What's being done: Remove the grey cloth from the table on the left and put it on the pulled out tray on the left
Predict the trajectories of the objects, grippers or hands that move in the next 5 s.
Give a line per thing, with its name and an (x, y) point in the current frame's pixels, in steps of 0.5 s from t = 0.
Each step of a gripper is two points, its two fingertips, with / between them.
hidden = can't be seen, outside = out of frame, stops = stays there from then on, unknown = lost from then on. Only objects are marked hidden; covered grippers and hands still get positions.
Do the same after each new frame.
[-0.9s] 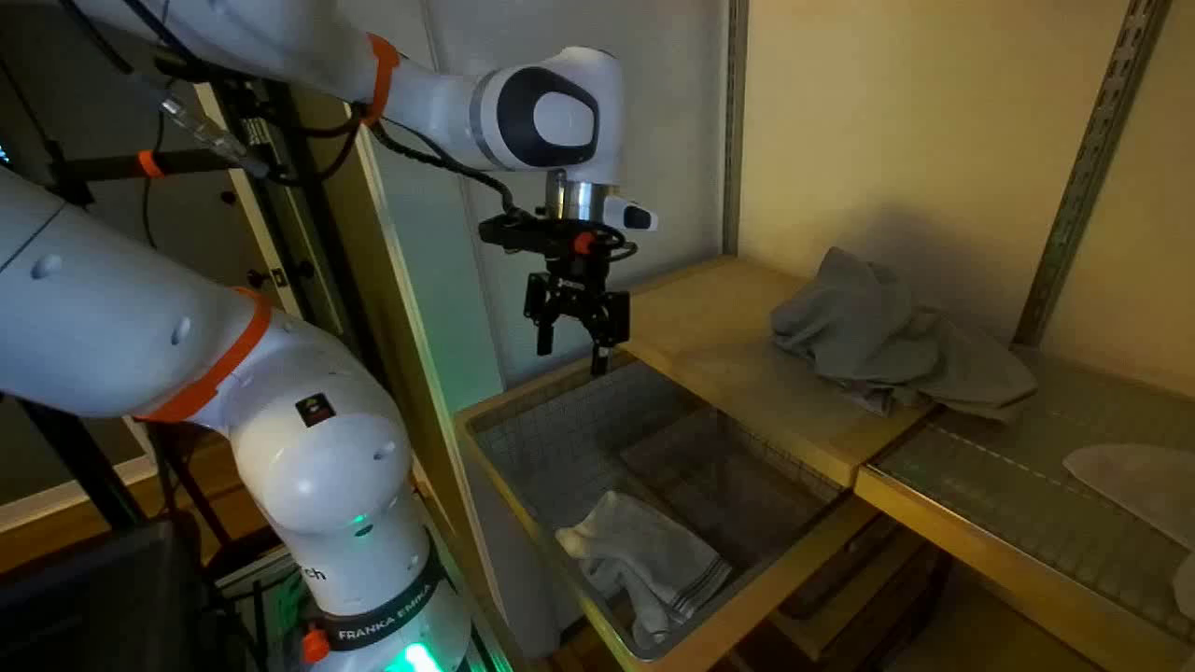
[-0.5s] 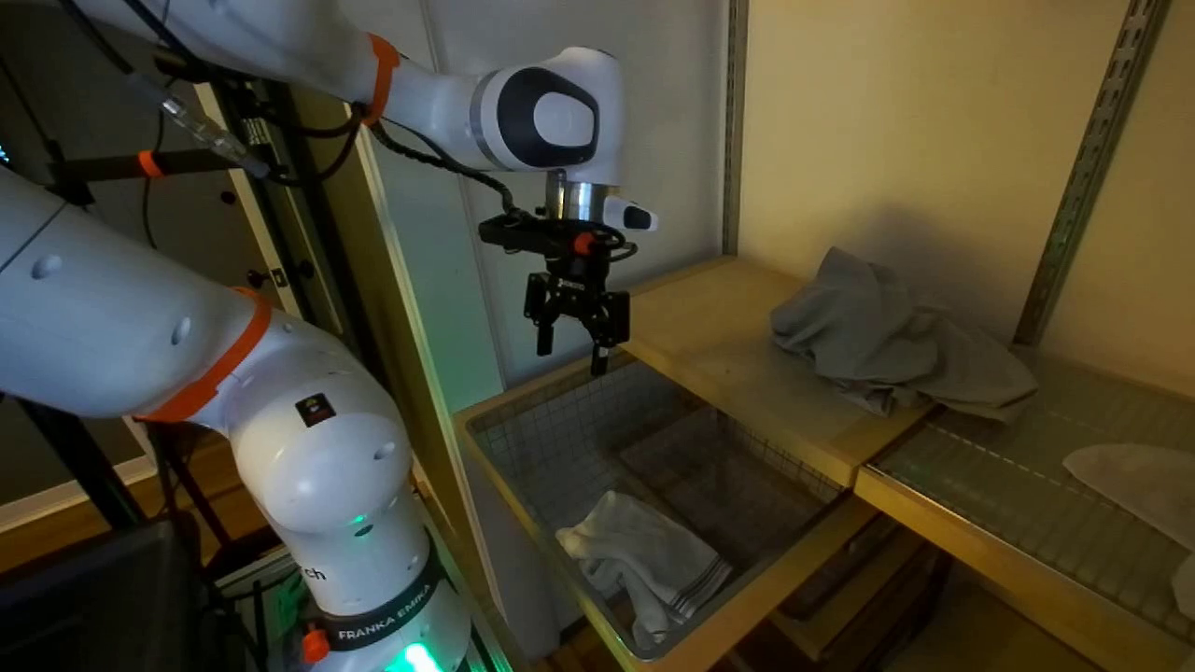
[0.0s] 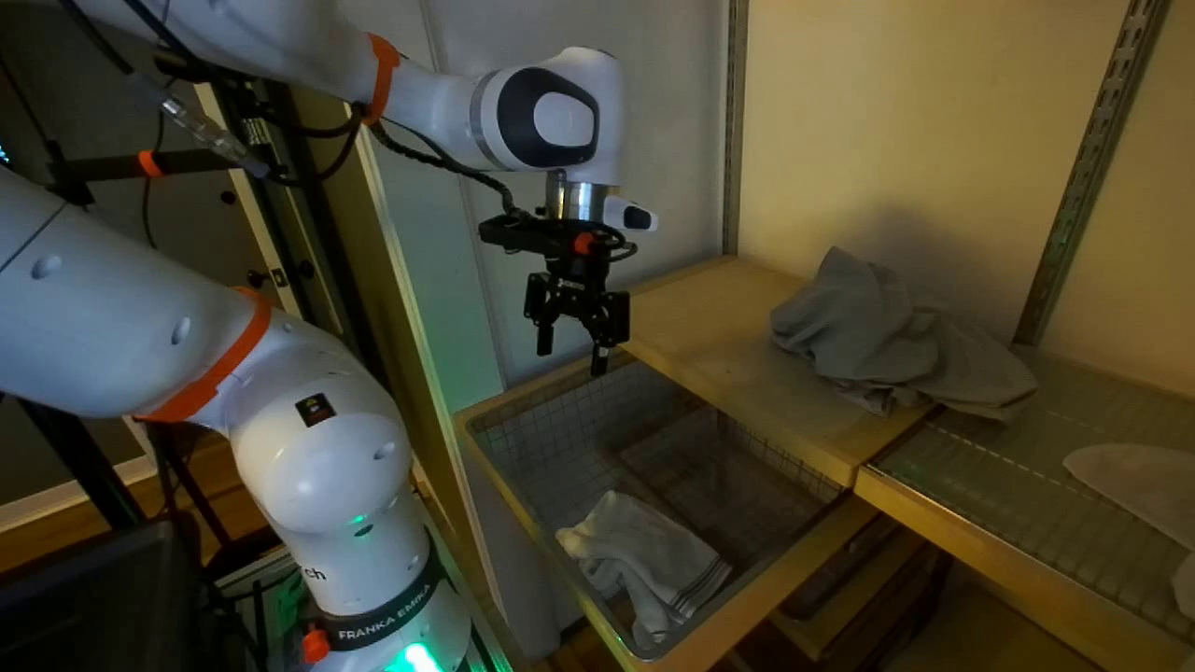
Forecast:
grey cloth: (896, 342) (896, 342) (896, 342) (897, 343) (900, 345) (875, 351) (796, 362) (717, 374) (610, 418) (576, 469) (604, 488)
gripper: (599, 374)/(548, 357) (609, 373)/(560, 355) (711, 374)/(664, 354) (815, 338)/(768, 316) (865, 313)/(822, 290) (861, 335)/(840, 323) (806, 353)/(805, 352) (695, 321)/(694, 321) (581, 329)/(580, 328) (563, 380)/(562, 379) (621, 417)/(620, 416)

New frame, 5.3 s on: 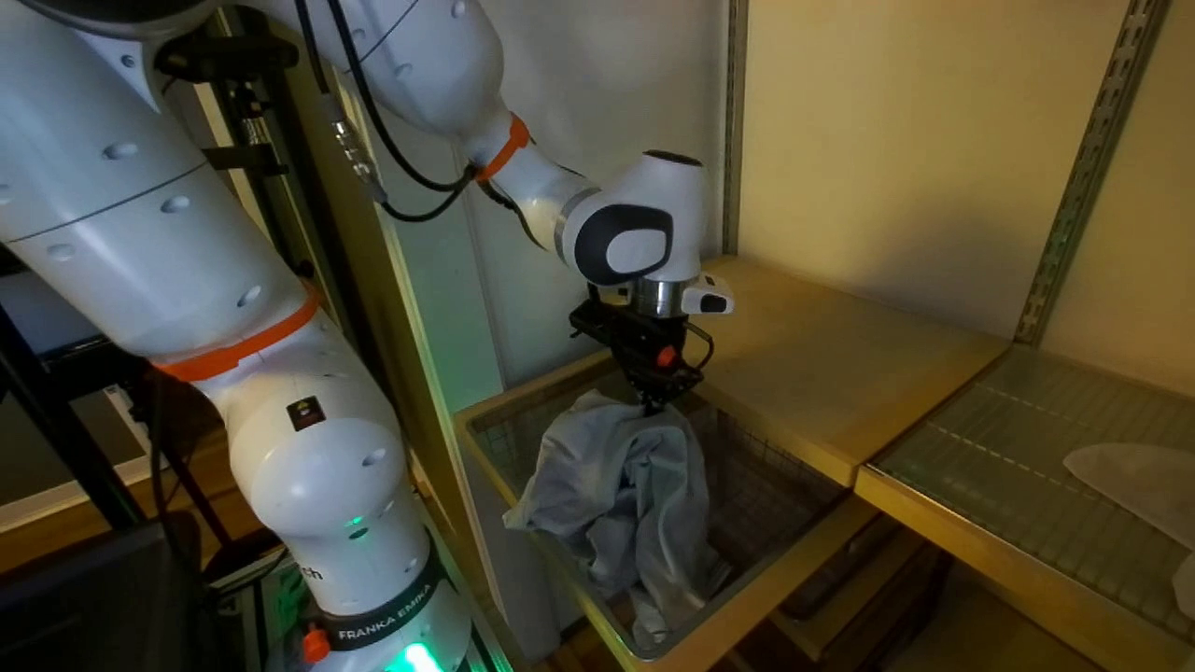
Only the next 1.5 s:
grey cloth: (622, 491) (655, 521) stops
gripper: (650, 417)/(648, 417) (676, 418)/(660, 409) (704, 382)/(662, 358) (732, 332)/(683, 307)

